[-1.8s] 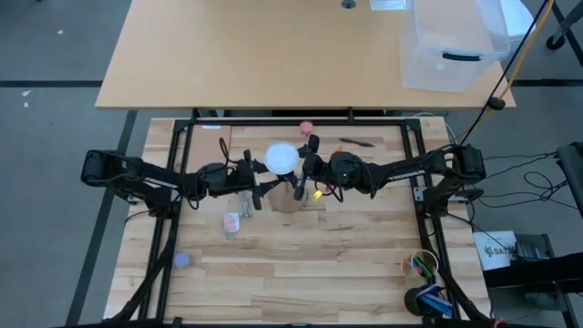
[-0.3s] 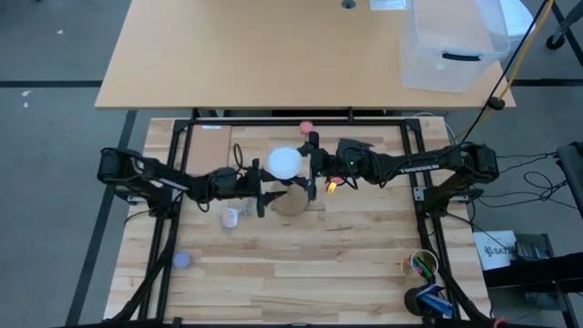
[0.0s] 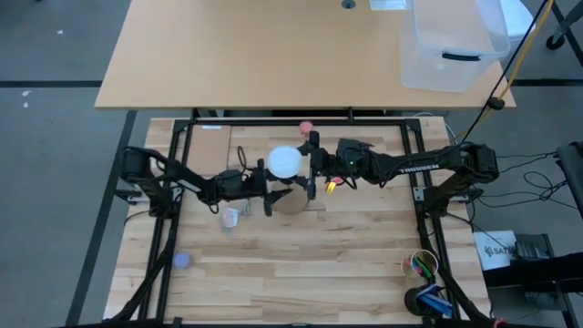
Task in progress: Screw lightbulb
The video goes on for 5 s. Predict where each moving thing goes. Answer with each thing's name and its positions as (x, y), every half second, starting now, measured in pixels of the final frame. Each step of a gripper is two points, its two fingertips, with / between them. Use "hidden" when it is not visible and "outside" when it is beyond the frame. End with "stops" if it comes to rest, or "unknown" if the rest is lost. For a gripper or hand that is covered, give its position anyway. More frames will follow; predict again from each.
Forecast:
white globe lightbulb: (284, 162) (284, 162) (286, 160) (282, 155) (279, 151) stops
robot's left gripper: (291, 177)/(293, 190) (301, 184)/(301, 186) (299, 184)/(300, 185) (298, 182)/(299, 184) (294, 172)/(294, 174) (290, 168)/(291, 169) (290, 168)/(291, 169) (291, 169)/(292, 170) (292, 172)/(293, 173) (296, 179)/(297, 180) (297, 182)/(297, 184)
robot's right gripper: (281, 174)/(283, 153) (281, 174)/(283, 153) (283, 177)/(284, 157) (288, 175)/(291, 154) (286, 172)/(293, 152) (277, 167)/(289, 150) (274, 162)/(284, 149) (275, 160)/(281, 151) (275, 161)/(280, 153) (278, 164)/(281, 155) (278, 168)/(279, 159)

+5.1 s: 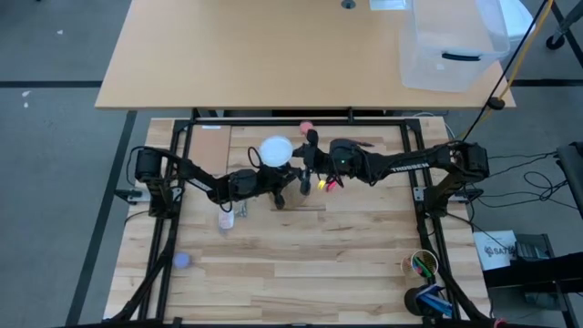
white globe lightbulb: (276, 151) (281, 154) (279, 150) (278, 151) (277, 151) (277, 153) (279, 158) (283, 169) stops
lamp with round wooden base: (285, 187) (287, 189) (286, 187) (286, 187) (286, 187) (286, 188) (286, 191) (287, 200) stops
bundled power cord with white tag: (234, 212) (234, 212) (234, 212) (234, 212) (234, 212) (234, 212) (234, 212) (232, 223) (230, 229) stops
robot's left gripper: (297, 182)/(297, 184) (296, 181)/(297, 182) (294, 176)/(294, 177) (293, 176)/(294, 177) (293, 177)/(294, 178) (294, 179)/(295, 181) (297, 185)/(297, 187) (298, 202)/(298, 204) (298, 201)/(298, 202) (298, 195)/(298, 197) (297, 194)/(298, 195)
robot's right gripper: (278, 168)/(280, 158) (280, 173)/(288, 154) (277, 169)/(290, 154) (270, 162)/(282, 149) (272, 159)/(279, 152) (270, 162)/(275, 153) (275, 168)/(276, 159) (280, 185)/(277, 175) (282, 190)/(279, 172) (296, 187)/(296, 167) (292, 184)/(294, 159)

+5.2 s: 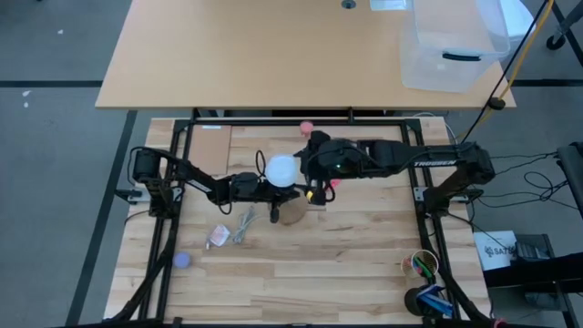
bundled power cord with white tag: (230, 229) (230, 229) (230, 229) (230, 229) (230, 229) (230, 229) (230, 229) (230, 229) (231, 229) (233, 231) (240, 236)
robot's left gripper: (297, 194)/(298, 195) (298, 192)/(299, 200) (287, 188)/(287, 201) (267, 183)/(268, 195) (257, 170)/(258, 177) (257, 170)/(258, 174) (257, 160)/(258, 166) (257, 160)/(258, 166) (267, 165)/(268, 171) (268, 170)/(269, 176) (272, 173)/(273, 179)
robot's right gripper: (292, 185)/(294, 158) (303, 188)/(305, 161) (309, 188)/(312, 162) (310, 191)/(312, 164) (305, 197)/(307, 176) (298, 191)/(301, 178) (304, 180)/(304, 179) (302, 171)/(302, 171) (303, 170)/(303, 170) (303, 166)/(303, 166) (303, 159)/(303, 159)

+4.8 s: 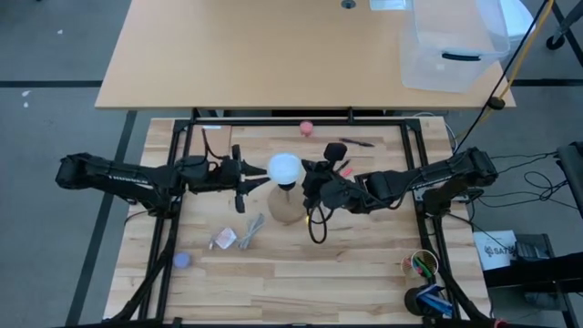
bundled power cord with white tag: (237, 234) (245, 240) stops
robot's left gripper: (270, 171)/(271, 177) (270, 171)/(271, 177) (277, 174)/(278, 183) (280, 172)/(281, 188) (286, 173)/(287, 189) (289, 174)/(290, 189) (289, 173)/(290, 189) (289, 173)/(290, 188) (290, 175)/(290, 191) (290, 179)/(289, 195) (290, 184)/(288, 199)
robot's right gripper: (302, 161)/(302, 161) (307, 162)/(307, 162) (308, 194)/(308, 194) (304, 206)/(304, 206) (299, 199)/(299, 199) (298, 193)/(300, 188) (292, 187)/(300, 174) (288, 178)/(295, 165) (284, 180)/(289, 165) (283, 180)/(285, 170) (288, 186)/(285, 175)

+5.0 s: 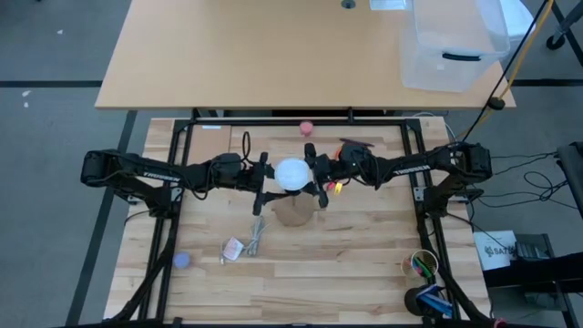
robot's right gripper: (288, 187)/(285, 176) (287, 194)/(285, 176) (294, 190)/(296, 171) (291, 193)/(299, 175) (287, 183)/(298, 168) (285, 183)/(291, 173) (285, 185)/(288, 174) (284, 189)/(284, 178) (290, 194)/(286, 183) (286, 193)/(284, 178) (289, 196)/(291, 177)

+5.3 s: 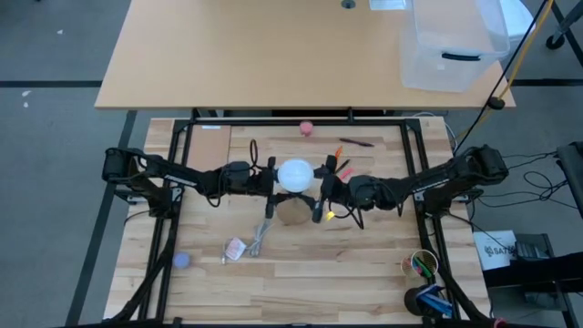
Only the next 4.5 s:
robot's left gripper: (299, 182)/(299, 194) (298, 179)/(299, 190) (298, 178)/(299, 189) (298, 178)/(299, 189) (298, 179)/(299, 191) (299, 187)/(297, 199) (297, 195)/(294, 206) stops
robot's right gripper: (292, 192)/(297, 174) (294, 191)/(303, 174) (291, 190)/(302, 174) (288, 183)/(299, 168) (284, 178)/(292, 165) (283, 184)/(288, 171) (286, 200)/(283, 187) (285, 199)/(282, 184) (288, 200)/(288, 179) (299, 198)/(303, 178)

